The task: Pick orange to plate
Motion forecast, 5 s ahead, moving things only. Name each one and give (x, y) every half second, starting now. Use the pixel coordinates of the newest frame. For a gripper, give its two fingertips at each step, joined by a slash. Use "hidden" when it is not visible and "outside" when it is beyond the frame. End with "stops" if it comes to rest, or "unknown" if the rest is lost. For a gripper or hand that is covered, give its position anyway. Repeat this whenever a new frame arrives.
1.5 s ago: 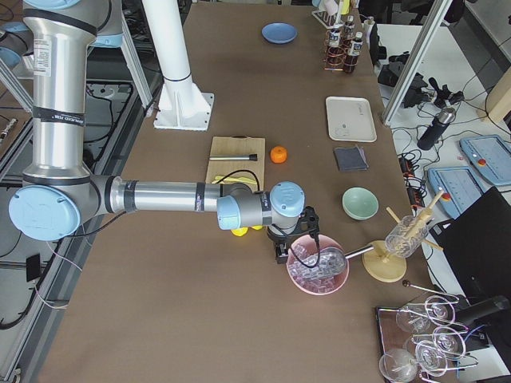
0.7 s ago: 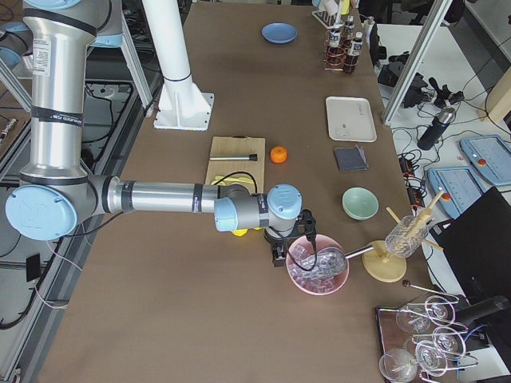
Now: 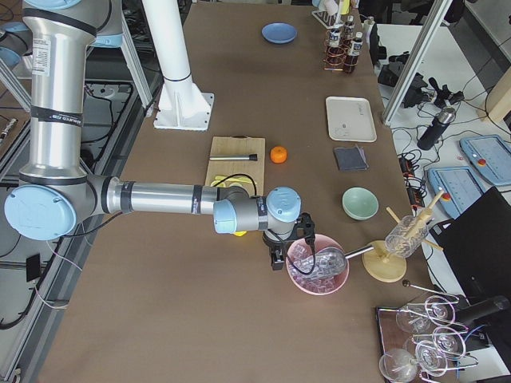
robot's left gripper: (280, 0)/(278, 6) outside/(280, 6) outside/(280, 4) outside/(280, 4) outside/(279, 4) outside/(279, 4) outside/(279, 4) (280, 1)/(279, 7) (280, 7)/(278, 13) (281, 13)/(279, 19) (281, 17)/(279, 23)

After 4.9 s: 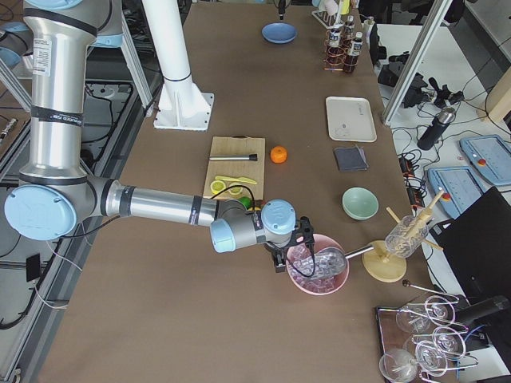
blue plate: (279, 33) (279, 33) (279, 33) (282, 34) (288, 37) (289, 48) (280, 70) (272, 91) (266, 107) (262, 109) (259, 111)
robot's left gripper: (281, 16)/(279, 22) (280, 22)/(278, 28) (280, 25)/(278, 29) (279, 28)/(279, 28) (284, 28)/(284, 29) (283, 42)/(283, 42) (276, 71)/(277, 71) (263, 91)/(263, 91) (256, 97)/(256, 98) (251, 100)/(251, 101) (249, 97)/(253, 101)
robot's right gripper: (272, 239)/(278, 265) (272, 238)/(278, 264) (272, 238)/(278, 264) (273, 238)/(278, 264) (284, 223)/(289, 248) (292, 173)/(295, 194) (282, 139)/(283, 158) (274, 135)/(275, 151) (274, 140)/(274, 155) (273, 144)/(275, 157) (275, 146)/(276, 156)

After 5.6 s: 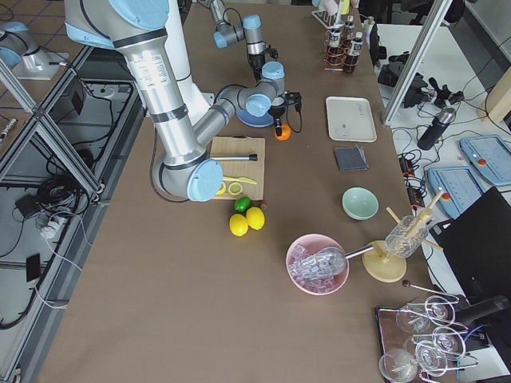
orange: (283, 132) (265, 118) (253, 109) stops
robot's left gripper: (258, 88)/(263, 93) (275, 71)/(278, 76) (282, 64)/(284, 68) (282, 63)/(285, 68) (282, 63)/(285, 68) (285, 60)/(287, 65) (288, 38)/(288, 44) (282, 15)/(280, 22) (273, 7)/(271, 13) stops
robot's right gripper: (277, 125)/(278, 135) (259, 108)/(259, 118) (247, 103)/(248, 112) (249, 104)/(249, 112) (249, 103)/(250, 112) (255, 100)/(256, 113) (277, 121)/(281, 136) (284, 178)/(293, 197) (277, 221)/(286, 245) (273, 229)/(281, 253) (272, 229)/(281, 253)

